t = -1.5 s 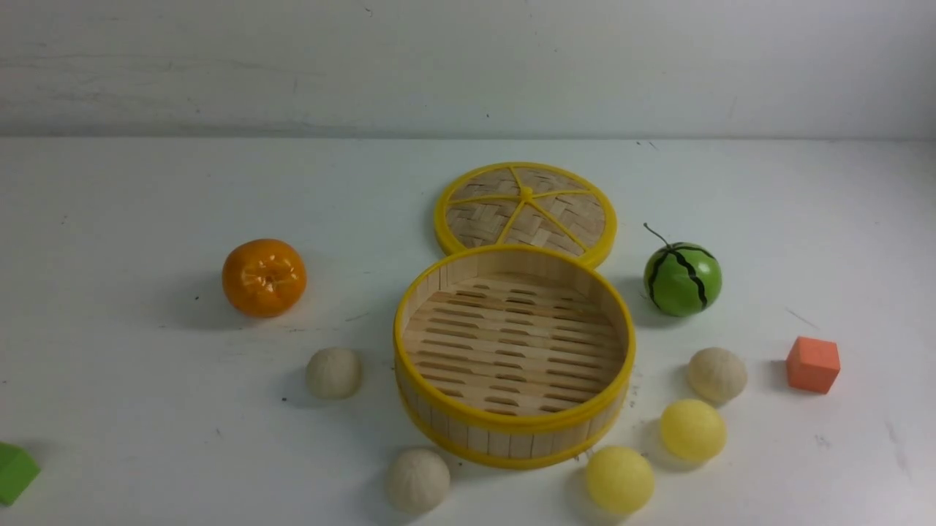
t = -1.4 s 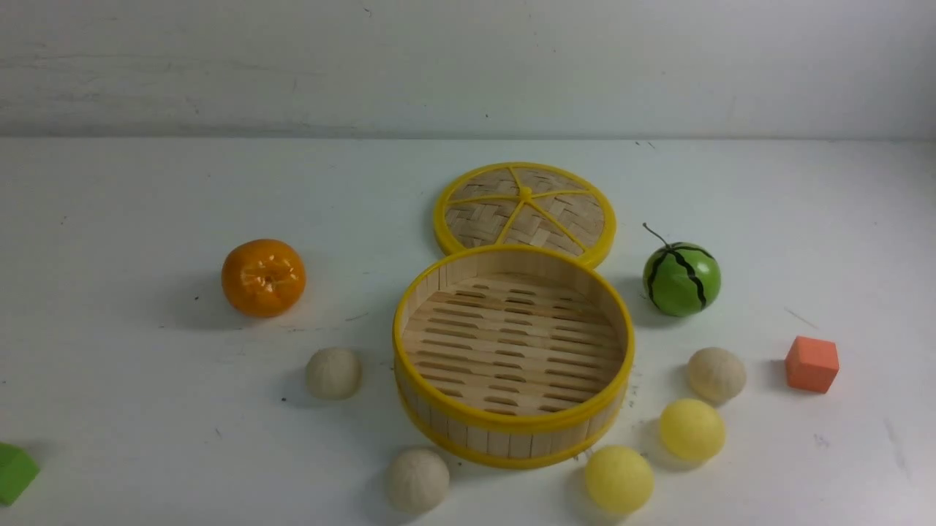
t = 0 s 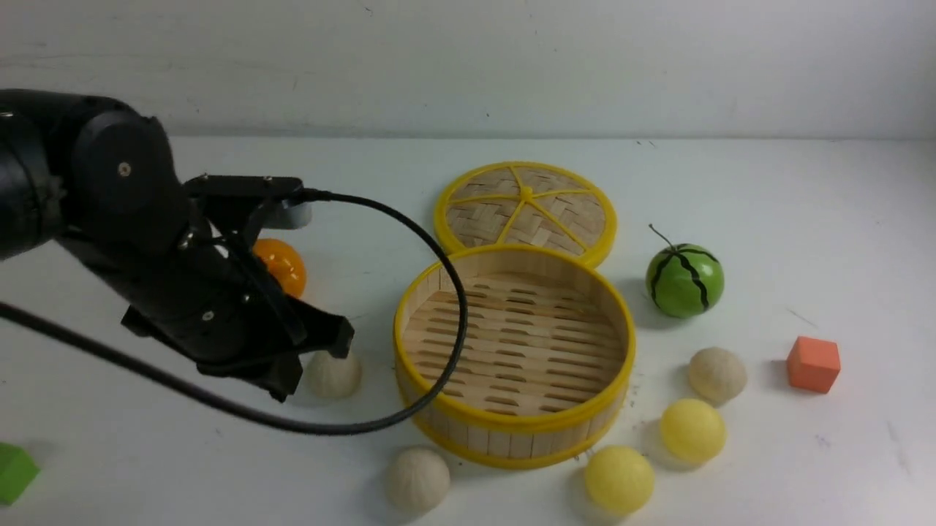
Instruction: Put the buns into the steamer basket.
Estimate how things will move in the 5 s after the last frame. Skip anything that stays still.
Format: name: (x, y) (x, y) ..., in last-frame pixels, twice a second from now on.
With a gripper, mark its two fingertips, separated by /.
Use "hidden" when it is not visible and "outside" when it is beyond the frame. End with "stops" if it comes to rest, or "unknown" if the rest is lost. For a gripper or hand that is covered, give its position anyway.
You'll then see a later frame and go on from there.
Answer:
white bun: (333, 373) (333, 373) (333, 373) (333, 365) (332, 353) (418, 312) (466, 297) stops
robot's left gripper: (290, 380)/(290, 380) (331, 355)/(339, 357) (327, 338)/(351, 345) (318, 353)/(344, 360) (330, 367)/(330, 367) (462, 262)/(462, 262) (459, 288)/(463, 290) (424, 248)/(454, 258) (386, 467)/(388, 468) (402, 448)/(429, 460) (403, 451)/(429, 463)

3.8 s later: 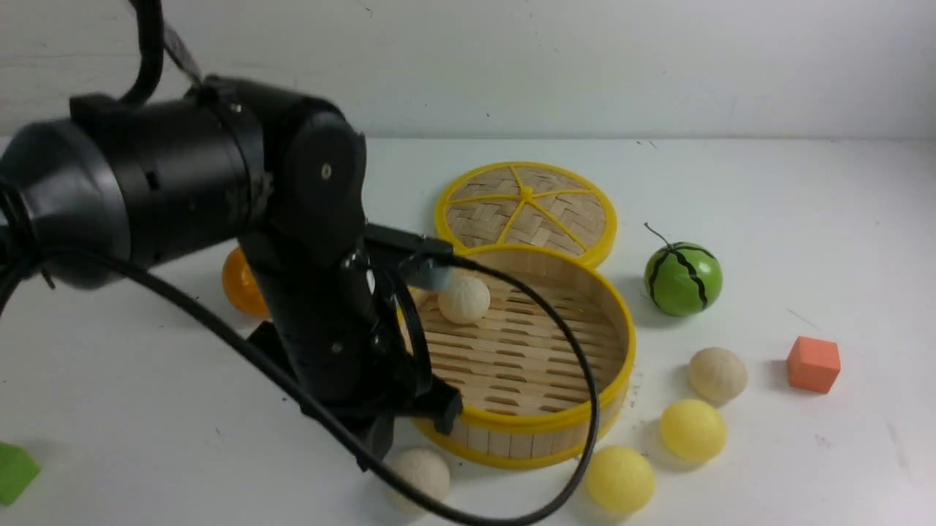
white bun: (418, 481) (418, 482) (418, 483) (417, 485) (402, 464) (435, 397) (461, 362) stops
robot's left gripper: (377, 434)/(377, 434) (396, 468)/(420, 478) (404, 441)/(431, 453) (403, 457)/(428, 468) (402, 464)/(402, 464) (457, 341)/(457, 341) (446, 329)/(473, 340) (395, 210)/(395, 210) (190, 363)/(190, 363) (147, 515)/(147, 515) outside

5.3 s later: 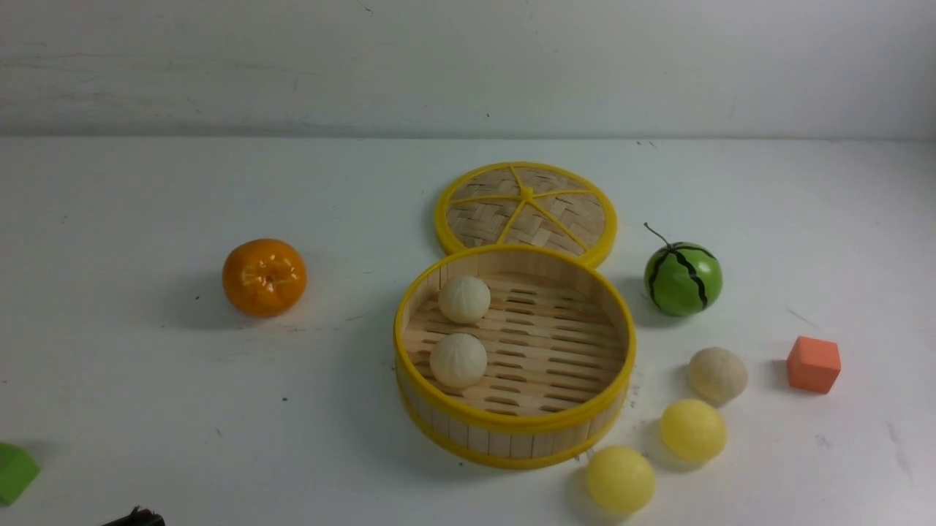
yellow bun: (619, 479) (619, 479) (619, 479) (620, 480) (620, 481) (620, 481) (622, 480) (621, 480) (620, 462) (617, 394) (570, 338)
robot's right gripper: outside (867, 474)/(903, 470) (645, 489)/(674, 477) (614, 451)/(642, 445) (612, 462)/(640, 455) (620, 461)/(631, 457) (624, 448)/(629, 447) (603, 459)/(641, 449) (616, 459)/(629, 455) (633, 411)/(635, 410) (539, 283)/(542, 283)

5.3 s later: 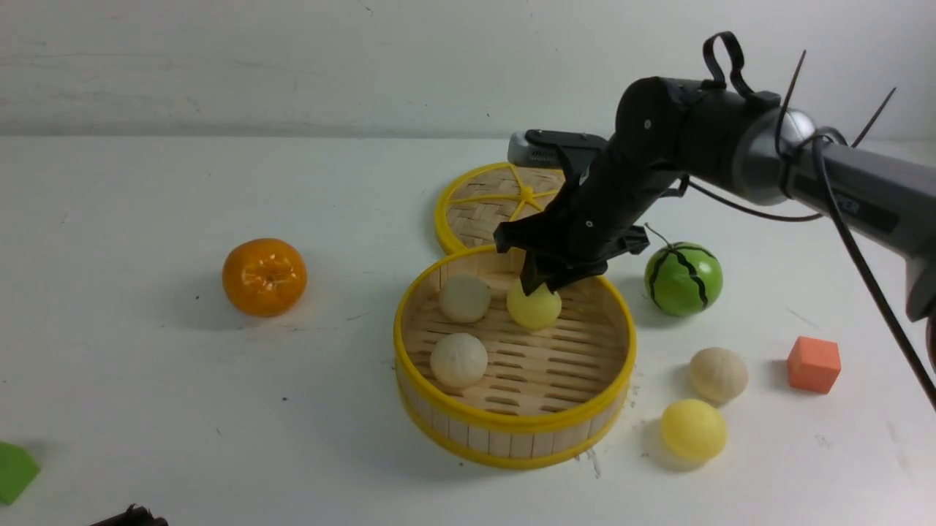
yellow bun: (692, 431) (692, 431) (692, 431) (692, 432) (690, 435) (660, 375) (543, 360) (525, 366) stops
robot's right gripper: (526, 284)/(548, 284) (664, 282)/(684, 277) (698, 392)/(722, 390) (679, 413)/(710, 413) (685, 420)/(701, 419) (676, 376)/(678, 376) (544, 337)/(547, 337) (515, 342)/(550, 341) (717, 294)/(737, 290) (711, 350)/(741, 353) (704, 349)/(733, 351)

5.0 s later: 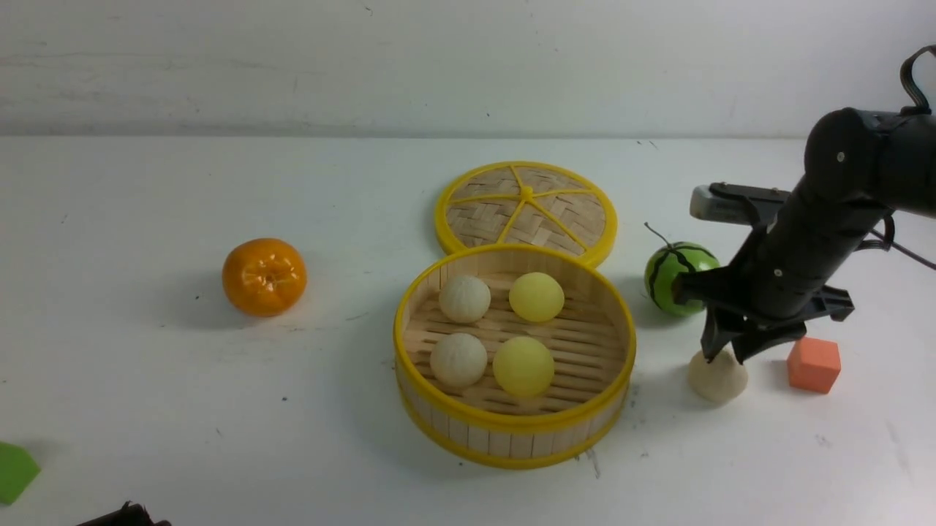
white bun: (717, 374) (718, 376) (717, 376) (706, 362) (667, 316) (598, 323) (579, 339) stops
robot's right gripper: (703, 349)/(733, 351) (701, 358)/(727, 360) (708, 356)/(735, 358) (709, 359)/(729, 361) (705, 323)/(707, 323) (595, 316)/(598, 315) (571, 325)/(600, 324) (685, 275)/(701, 273) (880, 355)/(880, 355) outside outside

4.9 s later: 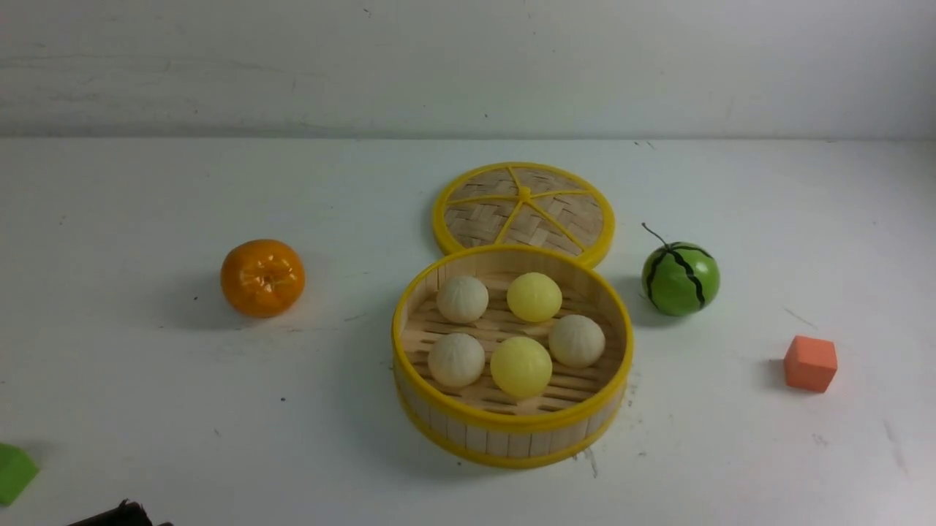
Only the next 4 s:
robot's left gripper: (138, 524)/outside (138, 524)/outside (138, 524)/outside (138, 524)/outside (116, 507)/outside outside outside stops

